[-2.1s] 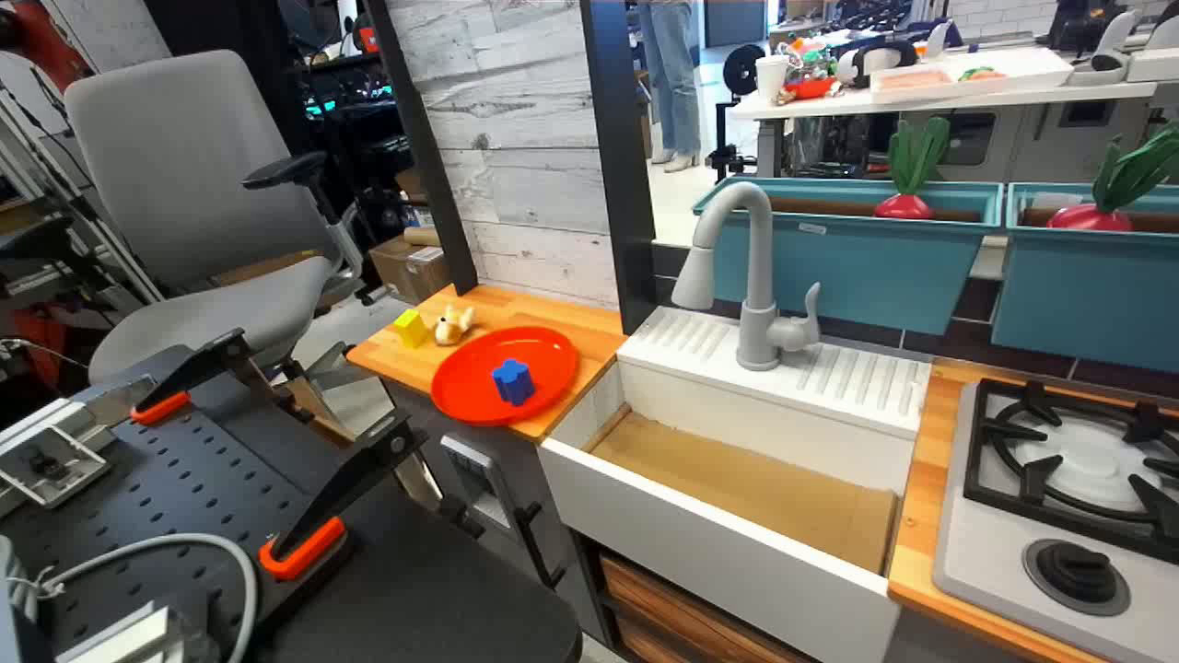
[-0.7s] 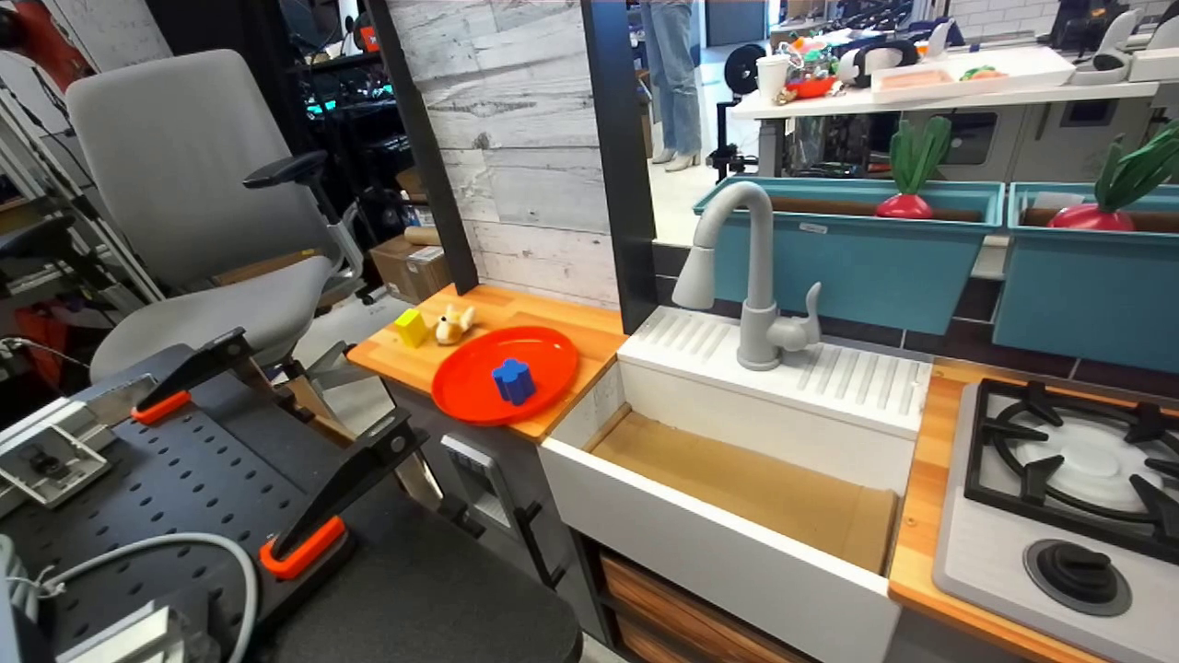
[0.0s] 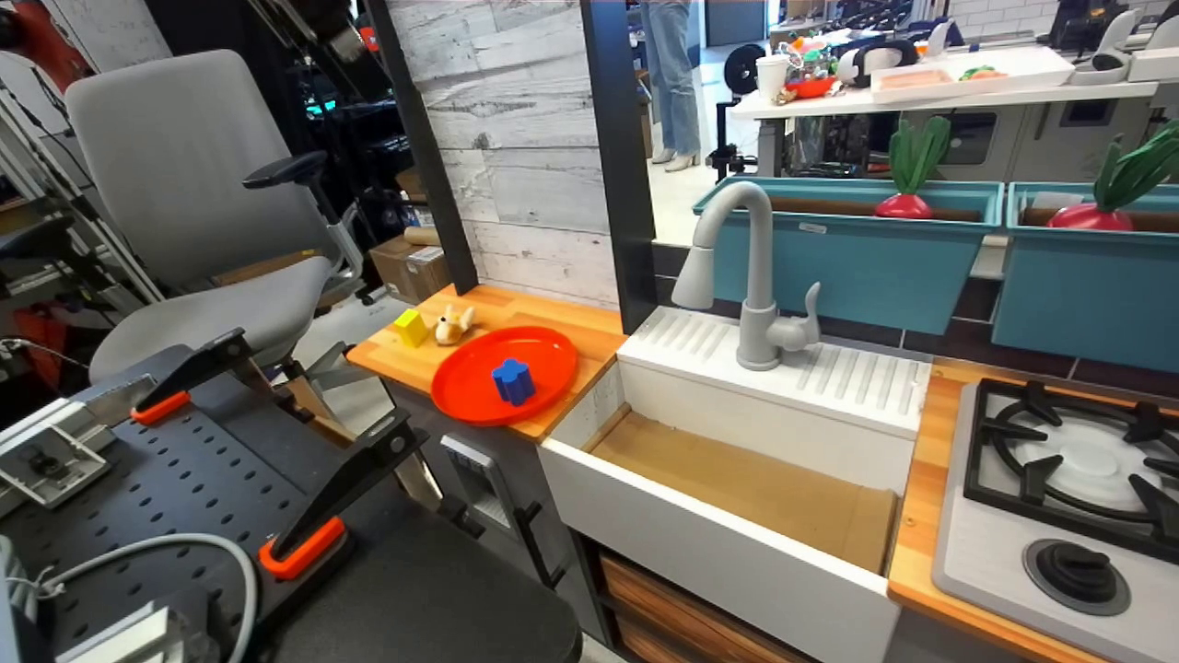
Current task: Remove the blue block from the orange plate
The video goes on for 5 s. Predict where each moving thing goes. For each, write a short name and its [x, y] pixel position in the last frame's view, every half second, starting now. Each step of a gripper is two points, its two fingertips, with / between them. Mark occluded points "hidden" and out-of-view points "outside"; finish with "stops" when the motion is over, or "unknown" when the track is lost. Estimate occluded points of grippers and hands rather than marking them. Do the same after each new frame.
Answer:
gripper: [383, 93]/[357, 91] [460, 225]/[433, 199] [471, 238]/[443, 213] [478, 347]/[451, 316] [508, 383]/[478, 352] [526, 396]/[505, 376] [533, 391]/[531, 389] [543, 396]/[526, 382] [548, 387]/[512, 361] [531, 373]/[494, 346] [520, 359]/[484, 333]

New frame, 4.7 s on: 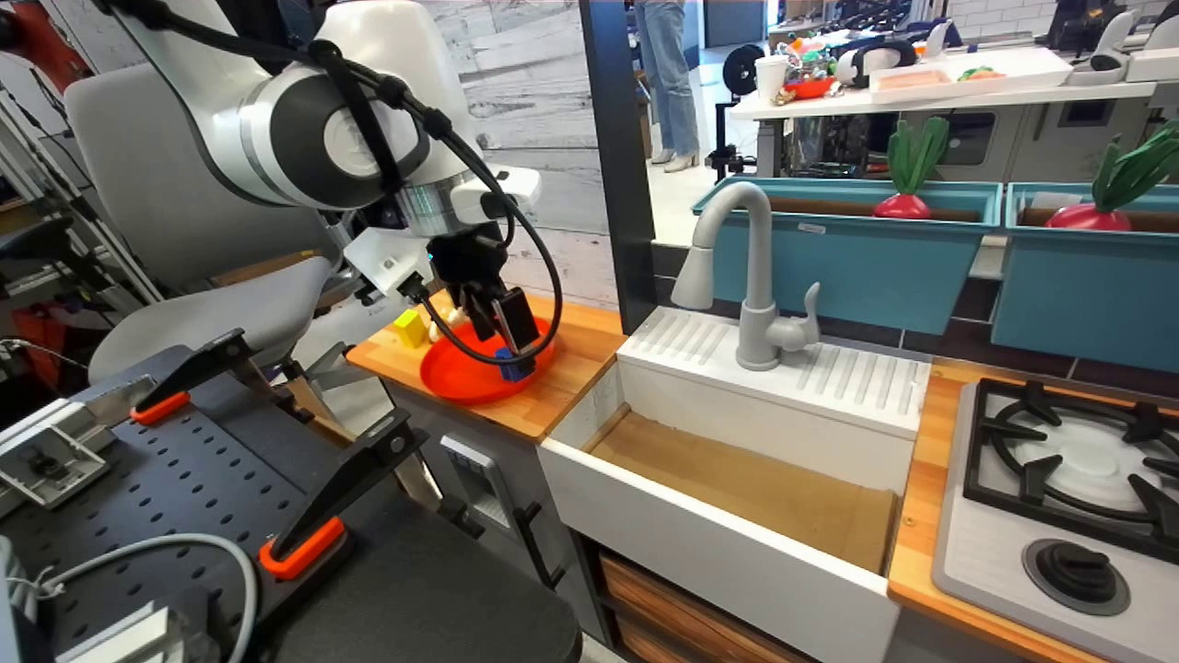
blue block: [516, 361] [516, 361] [516, 361] [513, 356] [509, 350] [505, 348] [496, 357] [493, 367] [512, 380] [524, 395] [532, 399]
gripper: [525, 366]/[489, 340] [518, 355]/[482, 328] [526, 356]/[491, 327] [527, 368]/[502, 346] [526, 368]/[509, 353] [509, 348]/[492, 334] [487, 350]/[472, 335] [503, 375]/[488, 357] [523, 391]/[508, 372] [533, 407]/[518, 387] [541, 410]/[526, 390]

